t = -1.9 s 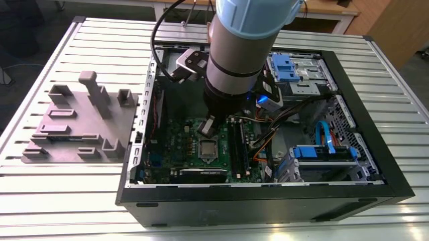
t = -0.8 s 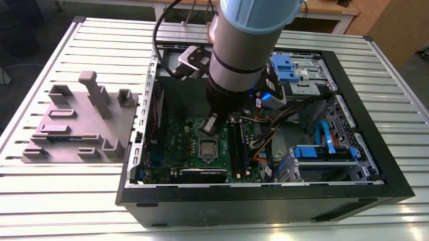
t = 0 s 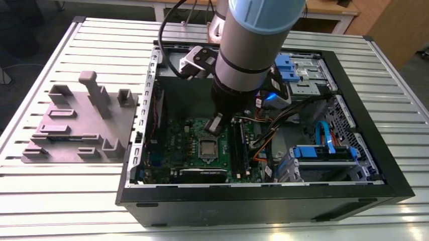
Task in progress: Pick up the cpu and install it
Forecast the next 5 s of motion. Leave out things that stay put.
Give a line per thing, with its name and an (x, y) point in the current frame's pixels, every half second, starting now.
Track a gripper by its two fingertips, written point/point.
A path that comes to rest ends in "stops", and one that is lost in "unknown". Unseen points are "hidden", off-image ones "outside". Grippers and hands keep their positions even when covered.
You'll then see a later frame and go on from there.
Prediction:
gripper: (222, 131)/(221, 131) (223, 129)/(223, 130) (226, 127)/(226, 127) (229, 125)/(229, 125) (230, 122)/(230, 123) (230, 120)/(230, 121) stops

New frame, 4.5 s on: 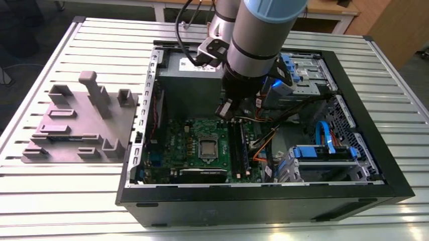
gripper: (229, 118)/(229, 118) (228, 118)/(228, 118) (228, 119)/(227, 119) (228, 121)/(228, 121) (227, 122)/(227, 122) (226, 122)/(226, 122) (225, 123)/(225, 123) (225, 125)/(225, 125) (225, 126)/(224, 126) stops

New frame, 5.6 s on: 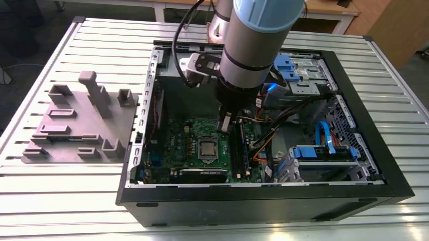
gripper: (224, 129)/(224, 129) (224, 130)/(224, 130) (224, 131)/(224, 131) (224, 131)/(224, 131) (224, 131)/(224, 131) (224, 131)/(224, 132) (224, 132)/(224, 132) (224, 133)/(224, 133) (224, 135)/(224, 135) (224, 137)/(224, 137) (224, 139)/(224, 139)

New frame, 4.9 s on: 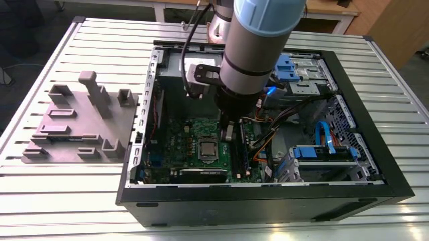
gripper: (224, 138)/(224, 139) (224, 141)/(224, 141) (224, 143)/(224, 143) (224, 144)/(224, 144) (224, 145)/(224, 145) (224, 146)/(224, 147) (224, 148)/(224, 149) (223, 150)/(223, 150) (223, 151)/(223, 151) (223, 153)/(223, 153) (222, 155)/(222, 155)

